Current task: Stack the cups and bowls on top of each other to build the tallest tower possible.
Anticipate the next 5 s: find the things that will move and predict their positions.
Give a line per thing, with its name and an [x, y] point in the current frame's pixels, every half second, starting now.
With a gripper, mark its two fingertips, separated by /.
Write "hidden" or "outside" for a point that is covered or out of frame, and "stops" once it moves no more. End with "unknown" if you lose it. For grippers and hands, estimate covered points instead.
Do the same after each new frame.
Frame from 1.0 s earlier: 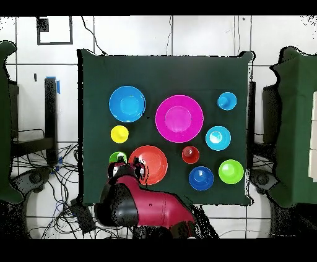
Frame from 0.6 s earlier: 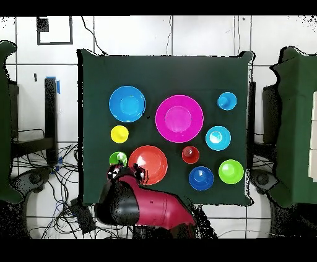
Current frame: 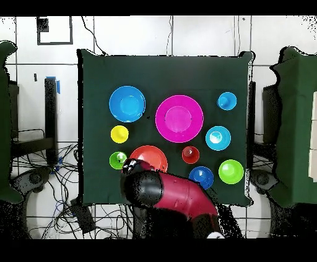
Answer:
large magenta bowl: [179, 119] [179, 119] [179, 119] [179, 119] [175, 108] [173, 93] [171, 91] stops
gripper: [140, 160]/[150, 164] [162, 137]/[172, 141] [168, 122]/[177, 125] [171, 106]/[180, 107] [171, 94]/[180, 95] [169, 81]/[178, 82] [168, 78]/[177, 79] [166, 81]/[175, 82] [162, 94]/[171, 95] [159, 99]/[168, 100] [154, 102]/[164, 103]

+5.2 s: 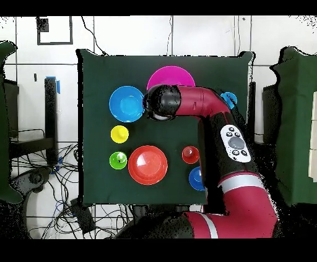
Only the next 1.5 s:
gripper: [153, 102]/[163, 103] [142, 100]/[152, 101] [126, 100]/[136, 99] [131, 96]/[141, 96]

